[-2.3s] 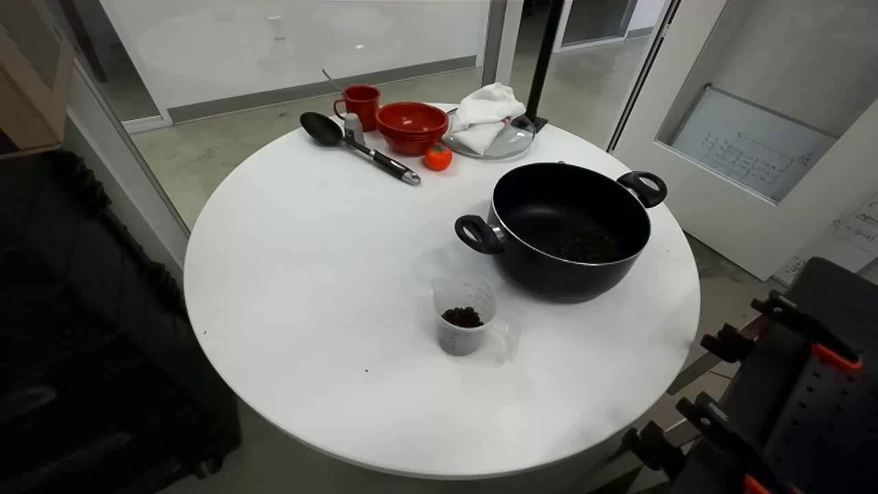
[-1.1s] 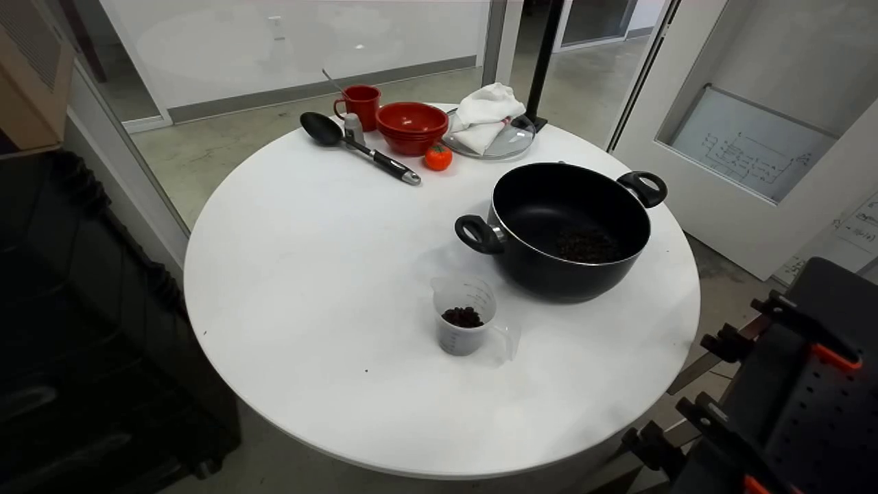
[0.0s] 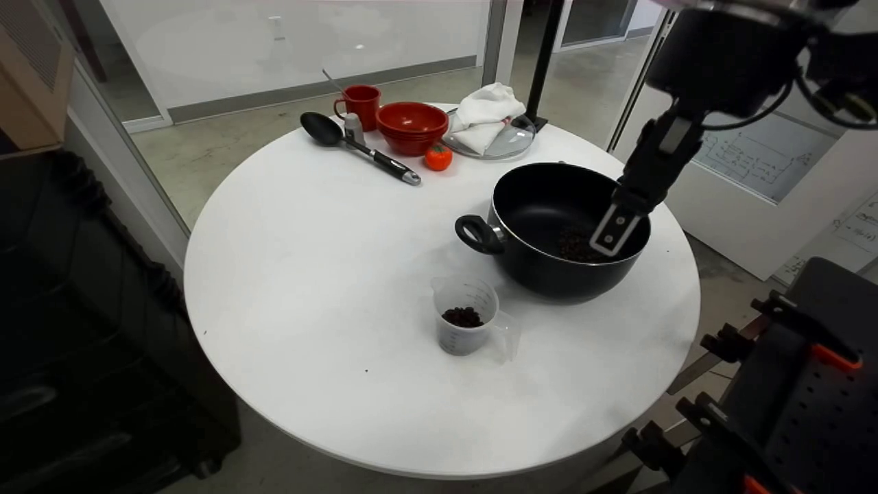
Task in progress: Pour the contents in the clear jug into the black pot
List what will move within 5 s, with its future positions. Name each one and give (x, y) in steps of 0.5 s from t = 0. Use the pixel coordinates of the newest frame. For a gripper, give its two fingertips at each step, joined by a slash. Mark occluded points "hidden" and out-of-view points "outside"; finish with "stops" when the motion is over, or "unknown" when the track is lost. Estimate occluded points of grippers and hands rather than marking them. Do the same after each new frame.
gripper: (617, 216)/(602, 246) (602, 262)/(583, 294) (600, 258)/(579, 290) (592, 274)/(568, 311) (567, 313)/(542, 362) (514, 310)/(477, 361) (509, 317)/(474, 367) (498, 330)/(475, 361) (499, 323)/(479, 349) (524, 309)/(490, 353) (524, 318)/(491, 366)

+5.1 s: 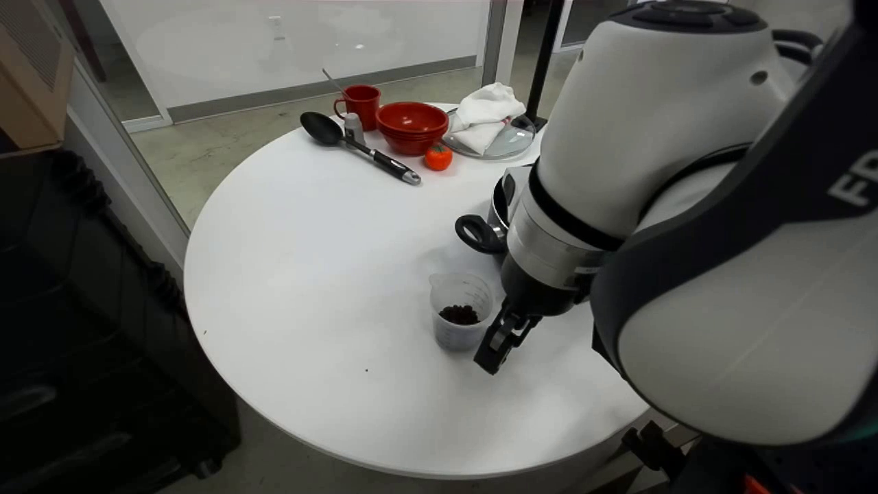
clear measuring jug: (464, 312) (464, 312) (462, 310) (432, 287) (353, 192) (431, 128) (471, 130) (579, 140) (639, 176) (609, 224) (571, 231)
gripper: (522, 318)/(488, 366) (516, 316)/(485, 357) (506, 330)/(495, 343) (479, 319)/(466, 331) (387, 207)/(366, 214) (474, 141)/(459, 147) (518, 131)/(501, 136) (651, 115)/(637, 117) (703, 162)/(688, 162) (646, 220)/(627, 218) (597, 210)/(578, 206)

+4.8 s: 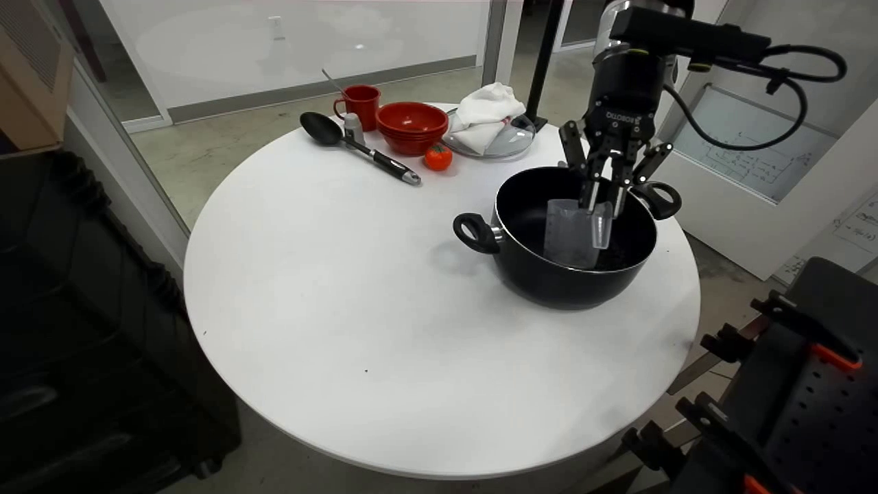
clear measuring jug: (576, 233) (564, 229) (552, 224) (546, 226) (546, 229) (553, 207) (554, 191) (542, 213) (543, 217) (541, 207) (542, 190)
gripper: (613, 220)/(594, 217) (585, 192)/(566, 186) (584, 189)/(564, 183) (563, 198)/(545, 191) (577, 198)/(558, 192) (593, 163)/(571, 155) (591, 149)/(571, 142) (575, 175)/(556, 168) (577, 177)/(558, 171) (574, 164)/(554, 159) (576, 144)/(555, 139)

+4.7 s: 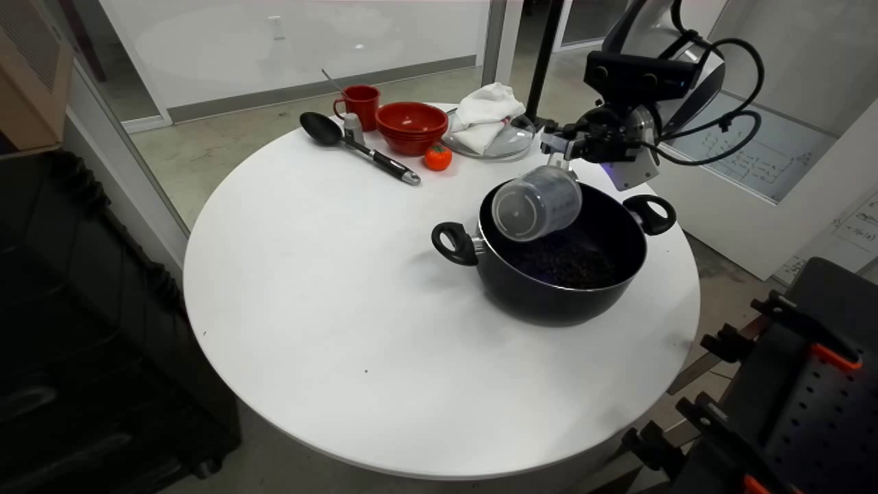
clear measuring jug: (538, 202) (544, 184) (550, 173) (546, 206) (530, 242) (479, 193) (366, 194) (247, 198) (129, 203) (14, 172) hidden
gripper: (570, 158)/(551, 153) (580, 137)/(559, 133) (587, 121)/(566, 117) (581, 160)/(561, 154) (568, 203)/(546, 194) (548, 143)/(520, 127) (504, 209)/(464, 187) (370, 288)/(314, 273) (243, 224)/(186, 213) (55, 177)/outside outside

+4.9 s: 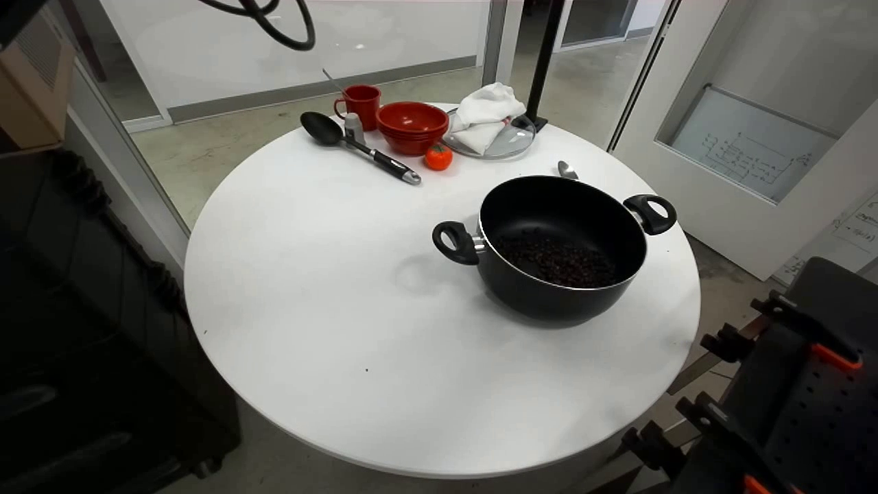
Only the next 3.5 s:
clear measuring jug: hidden (49, 132) (139, 147) (235, 162) (331, 178) stops
gripper: outside (98, 140)/(69, 146) (246, 161)/(230, 166) (335, 177)/(324, 183) (361, 177)/(351, 183) (365, 164)/(337, 178) (315, 121)/(261, 126) (217, 3)/outside

